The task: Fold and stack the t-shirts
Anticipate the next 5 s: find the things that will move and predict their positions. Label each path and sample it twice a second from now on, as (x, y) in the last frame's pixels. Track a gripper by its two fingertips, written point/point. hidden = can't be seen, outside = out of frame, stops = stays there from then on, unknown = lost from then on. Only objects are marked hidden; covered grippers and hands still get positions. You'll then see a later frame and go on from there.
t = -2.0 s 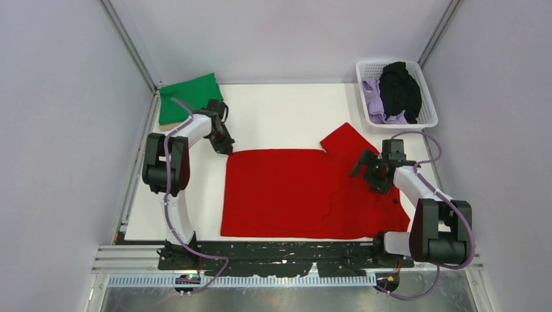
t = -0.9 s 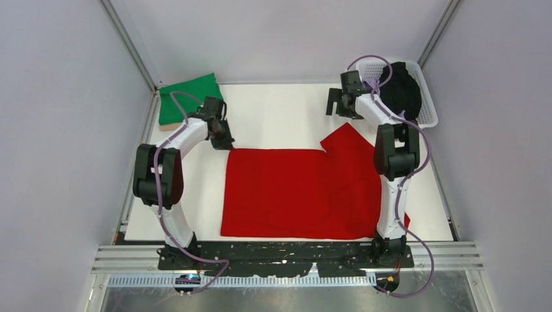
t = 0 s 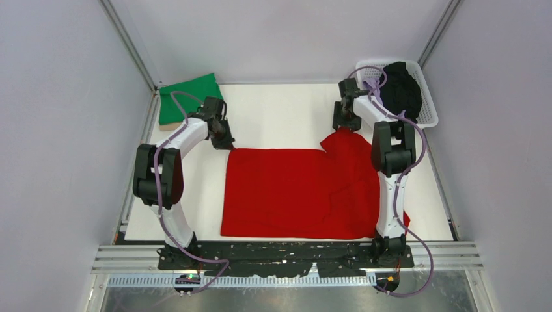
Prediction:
red t-shirt: (315, 190) (315, 190) (315, 190) (314, 191) (314, 198) (315, 206) (315, 208) (315, 208) (303, 198) (282, 169) (282, 157)
robot's left gripper: (232, 148)/(233, 148) (232, 148)/(233, 148) (233, 148)/(233, 148) (232, 151)/(232, 151) (229, 164)/(230, 164) (225, 187)/(225, 187) (206, 197)/(229, 188) (234, 188)/(255, 182) (235, 197)/(254, 189) (227, 205)/(246, 195) (260, 206)/(278, 199)
robot's right gripper: (337, 131)/(350, 131) (335, 130)/(347, 131) (343, 134)/(345, 134) (352, 134)/(353, 134) (365, 161)/(366, 162) (372, 195)/(373, 196) (352, 219)/(379, 221) (339, 204)/(364, 212) (332, 200)/(354, 211) (300, 136)/(319, 143) (282, 102)/(298, 111)

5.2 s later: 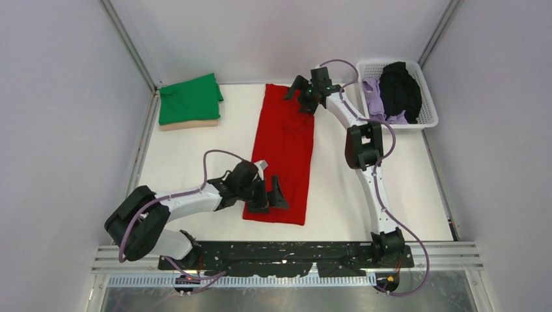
red t-shirt: (283, 153) (283, 153) (283, 153) (283, 153) (283, 155) (283, 157) (284, 158) (285, 151) (285, 139) (285, 134) (285, 133)
robot's left gripper: (269, 211)/(288, 206) (262, 204)/(283, 205) (231, 211)/(250, 207) (241, 213)/(250, 212) (246, 217)/(247, 217) (248, 221)/(248, 221) (252, 224)/(252, 223) (259, 192)/(260, 192) (259, 154)/(259, 153) (260, 137)/(260, 137) (261, 133)/(263, 133)
robot's right gripper: (282, 101)/(297, 111) (292, 106)/(311, 111) (295, 182)/(317, 180) (293, 217)/(312, 216) (295, 221)/(308, 221) (300, 228)/(308, 228) (307, 230)/(307, 230) (299, 200)/(300, 200) (303, 161)/(304, 161) (307, 147)/(308, 147) (308, 142)/(309, 142)

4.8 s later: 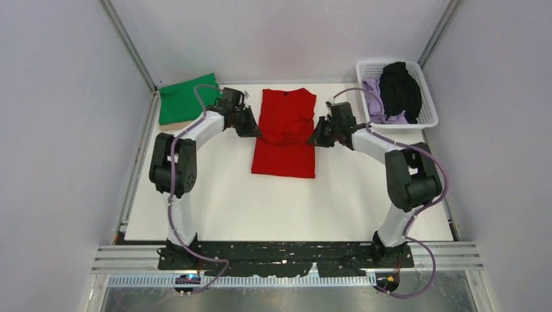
red t-shirt: (285, 133) (285, 133) (285, 133) (285, 133) (285, 133) (285, 133) (285, 137) (286, 160) (287, 159) stops
robot's left gripper: (261, 135)/(262, 134) (249, 124)/(266, 114) (237, 163)/(256, 154) (243, 173)/(258, 167) (253, 173)/(258, 171) (256, 170)/(257, 170) (254, 175)/(255, 175) (255, 201)/(256, 201) (250, 175)/(251, 175) (251, 145)/(252, 145) (258, 131)/(258, 131)
robot's right gripper: (308, 143)/(308, 143) (305, 127)/(320, 135) (306, 155)/(325, 160) (304, 171)/(324, 175) (303, 170)/(322, 175) (303, 171)/(316, 174) (308, 178)/(309, 178) (314, 193)/(315, 193) (311, 175)/(312, 175) (313, 151)/(313, 151) (313, 140)/(314, 140)

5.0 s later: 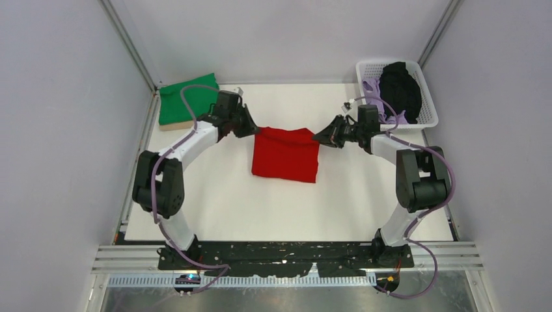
red t-shirt: (285, 155) (288, 149) (289, 150) (289, 151) (292, 163) (294, 179) (294, 181) (297, 182) (287, 175) (266, 158) (256, 137)
robot's left gripper: (258, 131)/(259, 131) (262, 125)/(266, 123) (263, 131)/(280, 122) (270, 132)/(287, 121) (266, 161)/(284, 150) (256, 156)/(278, 150) (253, 179)/(275, 174) (275, 180)/(279, 179) (265, 162)/(266, 162) (249, 142)/(250, 142) (244, 118)/(245, 118)
robot's right gripper: (313, 139)/(314, 140) (313, 131)/(317, 136) (307, 125)/(321, 134) (297, 131)/(310, 140) (300, 151)/(314, 160) (309, 151)/(326, 157) (341, 151)/(364, 157) (352, 157)/(376, 163) (355, 157)/(379, 163) (357, 159)/(381, 166) (365, 157)/(390, 166)

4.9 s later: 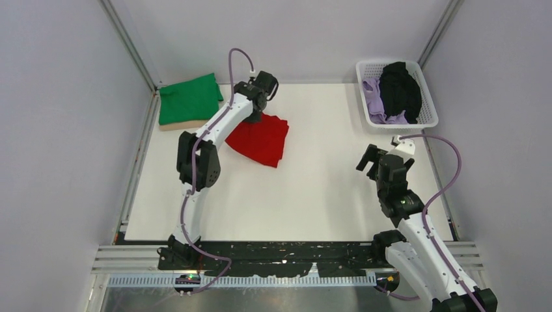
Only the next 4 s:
red t-shirt: (258, 139) (240, 119) (224, 108) (209, 97) (196, 90) (193, 93) (189, 95) stops
robot's left gripper: (245, 121)/(246, 121) (224, 99)/(226, 100) (203, 80)/(204, 81) (197, 74)/(198, 74) (178, 75)/(179, 75) (170, 83)/(171, 83) (152, 81)/(173, 79) (149, 78)/(174, 72) (208, 125)/(232, 119)
robot's right gripper: (364, 157)/(389, 166) (369, 157)/(393, 167) (372, 159)/(397, 170) (373, 159)/(397, 170) (373, 159)/(398, 170) (375, 160)/(400, 171) (374, 164)/(399, 174) (374, 158)/(399, 169) (360, 156)/(385, 164)

